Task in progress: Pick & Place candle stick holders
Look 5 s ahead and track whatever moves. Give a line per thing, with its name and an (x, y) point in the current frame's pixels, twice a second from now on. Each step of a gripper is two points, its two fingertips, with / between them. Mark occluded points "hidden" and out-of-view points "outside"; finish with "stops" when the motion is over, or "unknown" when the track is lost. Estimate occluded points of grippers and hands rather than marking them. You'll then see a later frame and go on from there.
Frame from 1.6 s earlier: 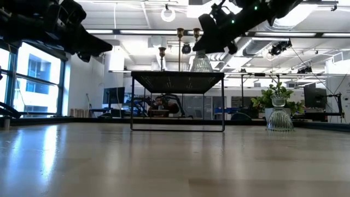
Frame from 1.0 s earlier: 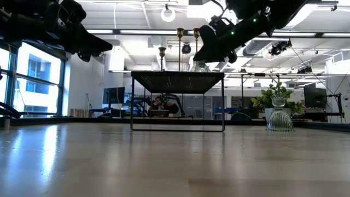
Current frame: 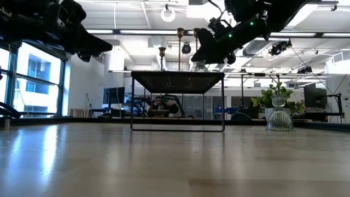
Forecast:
ribbed glass candlestick holder: hidden hidden hidden hidden hidden hidden hidden hidden (23, 13) (125, 30) (168, 43)
robot's left gripper: (111, 47)/(111, 47) (110, 52)/(110, 52) (99, 56)/(99, 56) (19, 22)/(17, 20) outside outside outside outside outside (153, 10)/(151, 2) (170, 48)/(171, 46)
robot's right gripper: (191, 60)/(199, 63) (196, 37)/(202, 42) (228, 39)/(227, 40) (241, 34)/(241, 35) stops

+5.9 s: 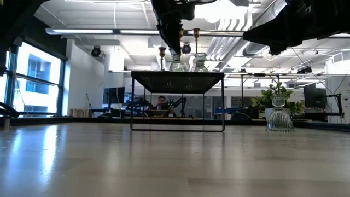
robot's left gripper: (176, 56)/(177, 56) (177, 56)/(178, 56) (177, 51)/(178, 51) (162, 34)/(161, 32) (156, 70)/(156, 70) (165, 74)/(165, 74) (171, 71)/(171, 71) (175, 69)/(175, 69) (174, 69)/(174, 69) (162, 48)/(162, 48) (124, 42)/(124, 41)
robot's right gripper: (242, 37)/(242, 37) (242, 37)/(242, 37) (242, 37)/(242, 37) (242, 37)/(242, 37) (242, 37)/(242, 37) (242, 36)/(242, 36) (242, 36)/(242, 36) (242, 36)/(242, 36) (242, 37)/(242, 37) (243, 41)/(243, 41) (286, 77)/(286, 77)

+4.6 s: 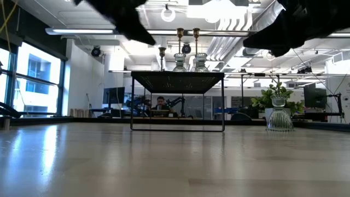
ribbed glass candlestick holder: (279, 114) (279, 114) (279, 114) (273, 115) (272, 105) (261, 78) (187, 105) (160, 107) (133, 109) stops
robot's left gripper: (155, 45)/(155, 45) (121, 43)/(120, 43) (119, 48)/(119, 48) (119, 48)/(119, 48) (119, 49)/(119, 49) (117, 58)/(117, 58) (116, 57)/(116, 57) (116, 58)/(116, 58) (116, 58)/(116, 58) (110, 61)/(110, 61) (93, 73)/(93, 73)
robot's right gripper: (243, 43)/(243, 43) (297, 89)/(297, 89) (285, 102)/(299, 104) (262, 108)/(276, 107) (265, 104)/(271, 103) (275, 67)/(274, 71) (163, 93)/(167, 94) (134, 96)/(139, 96) (131, 102)/(140, 103) (162, 74)/(170, 76) (213, 58)/(213, 58)

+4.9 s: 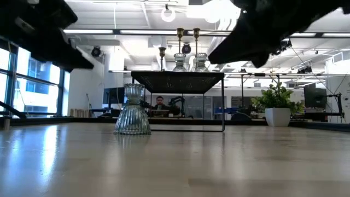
ribbed glass candlestick holder: (133, 110) (133, 110) (133, 110) (134, 78) (135, 46) (143, 46) (153, 55) (154, 59) (155, 61) stops
robot's left gripper: (91, 66)/(91, 65) (109, 92)/(109, 87) (128, 98)/(139, 95) (140, 102)/(149, 100) (148, 54)/(150, 49) (156, 27)/(160, 23) (160, 50)/(164, 48) (162, 59)/(167, 57) stops
robot's right gripper: (206, 62)/(207, 63) (219, 54)/(219, 54) (219, 54)/(219, 54) (220, 56)/(220, 56) stops

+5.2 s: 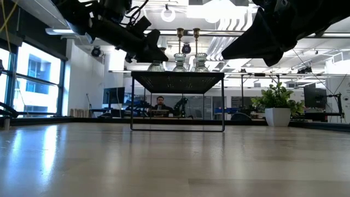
robot's left gripper: (163, 61)/(167, 60) (162, 61)/(168, 59) (161, 58)/(167, 57) (162, 47)/(168, 46) (148, 29)/(148, 28) (117, 44)/(117, 44) (101, 57)/(101, 57) (96, 57)/(96, 57) stops
robot's right gripper: (222, 56)/(222, 56) (222, 56)/(222, 56) (222, 56)/(222, 56) (222, 56)/(222, 56) (226, 64)/(226, 64) (244, 54)/(244, 54) (258, 56)/(258, 56) (262, 63)/(262, 63) stops

